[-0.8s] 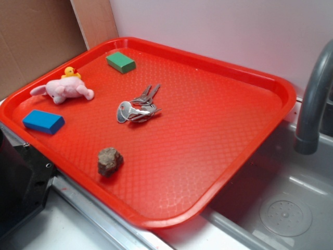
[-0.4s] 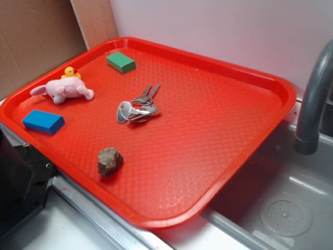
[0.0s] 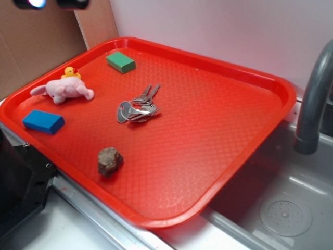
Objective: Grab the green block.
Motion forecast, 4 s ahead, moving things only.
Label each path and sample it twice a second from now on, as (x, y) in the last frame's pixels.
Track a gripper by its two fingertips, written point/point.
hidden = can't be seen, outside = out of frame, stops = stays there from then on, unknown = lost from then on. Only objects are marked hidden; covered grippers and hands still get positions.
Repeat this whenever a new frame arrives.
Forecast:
green block: (121, 63) (121, 63) (121, 63) (121, 63) (121, 63) (117, 61) (116, 61) (114, 60) (96, 46)
gripper: (38, 7)/(63, 7) (53, 19)/(80, 11) (67, 30)/(96, 16) (116, 49)/(144, 37) (114, 56)/(139, 44) (111, 65)/(136, 54) (110, 70)/(131, 63) (109, 69)/(123, 65) (90, 54)/(105, 51)

